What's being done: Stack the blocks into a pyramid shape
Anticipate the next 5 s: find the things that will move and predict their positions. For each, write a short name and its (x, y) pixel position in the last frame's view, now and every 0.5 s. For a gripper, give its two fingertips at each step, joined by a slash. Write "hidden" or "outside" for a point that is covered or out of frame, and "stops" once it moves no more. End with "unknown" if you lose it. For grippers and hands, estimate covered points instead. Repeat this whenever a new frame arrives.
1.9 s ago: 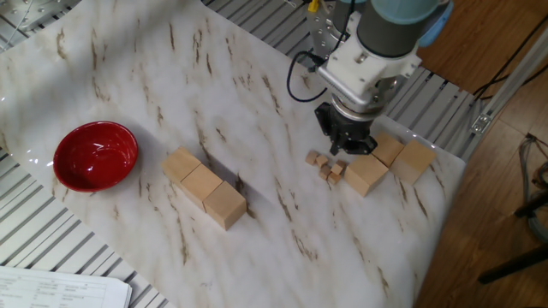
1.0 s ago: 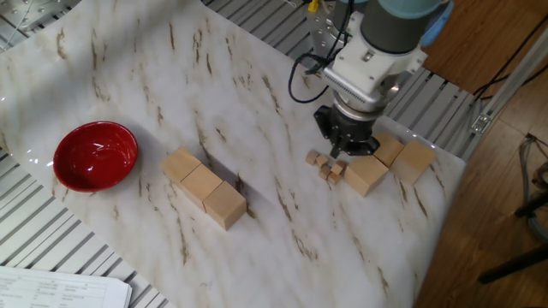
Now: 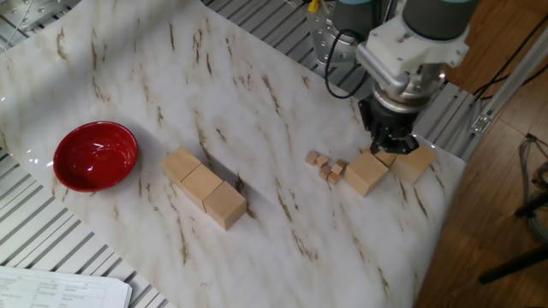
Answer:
gripper: (377, 147)/(377, 146) (374, 151)/(374, 151) (372, 161)/(369, 158) (379, 168)/(365, 152) (392, 158)/(364, 136) (393, 161)/(358, 136) (388, 166)/(354, 140) (390, 175)/(360, 150) (384, 178)/(357, 155) (379, 178)/(353, 155) (378, 180)/(351, 158)

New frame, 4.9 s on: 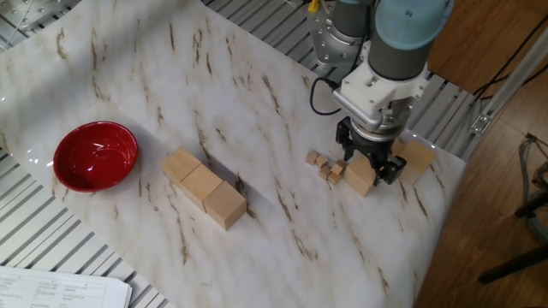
large wooden cube: (366, 175) (366, 175) (373, 176) (380, 179) (360, 180) (348, 180) (337, 179) (335, 184) (345, 193) (354, 194) (349, 195)
gripper: (377, 180)/(351, 157) (373, 182)/(357, 168) (370, 174)/(370, 173) (382, 179)/(382, 179) (366, 176)/(365, 176) (350, 178)/(349, 178) (337, 179)/(337, 179) (337, 180)/(337, 180) (349, 191)/(349, 192) (358, 194)/(357, 194) (358, 192)/(357, 192)

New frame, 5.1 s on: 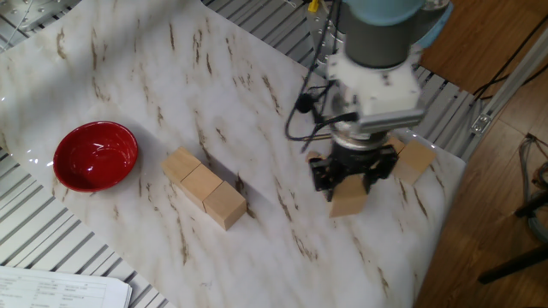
large wooden cube: (348, 195) (325, 195) (304, 198) (289, 205) (283, 213) (288, 219) (275, 206) (244, 184) (228, 176) (222, 180) (215, 184)
gripper: (351, 193)/(351, 193) (323, 194)/(322, 194) (298, 200)/(298, 200) (291, 204)/(291, 204) (284, 213)/(283, 213) (290, 218)/(289, 219) (281, 206)/(280, 206) (247, 182)/(246, 183) (223, 167)/(222, 167) (219, 171)/(219, 171) (209, 181)/(209, 182)

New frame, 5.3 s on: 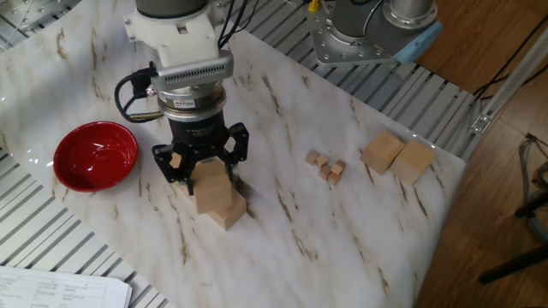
large wooden cube: (211, 187) (194, 164) (176, 141) (163, 139) (170, 144) (181, 149) (185, 150) (187, 154) (190, 160) stops
gripper: (214, 186)/(214, 186) (203, 166)/(203, 166) (178, 139)/(178, 139) (166, 137)/(166, 137) (175, 146)/(175, 146) (186, 149)/(186, 150) (190, 147)/(190, 147) (191, 153)/(191, 153) (194, 159)/(194, 159) (196, 160)/(196, 160) (198, 156)/(198, 157)

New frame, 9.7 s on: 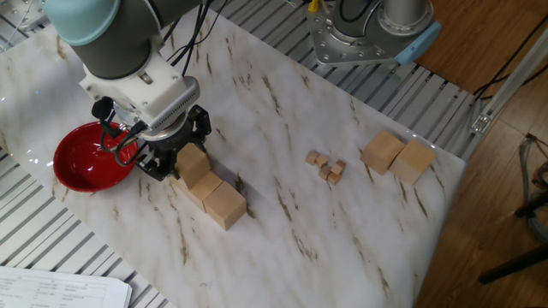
gripper: (192, 164)/(192, 164) (194, 162)/(193, 162) (194, 163)/(193, 163) (197, 165)/(196, 165) (195, 167)/(195, 168) (195, 166)/(195, 166) (197, 164)/(196, 164) (197, 163)/(194, 165) (199, 161)/(192, 168) (202, 157)/(190, 170) (203, 156)/(189, 172)

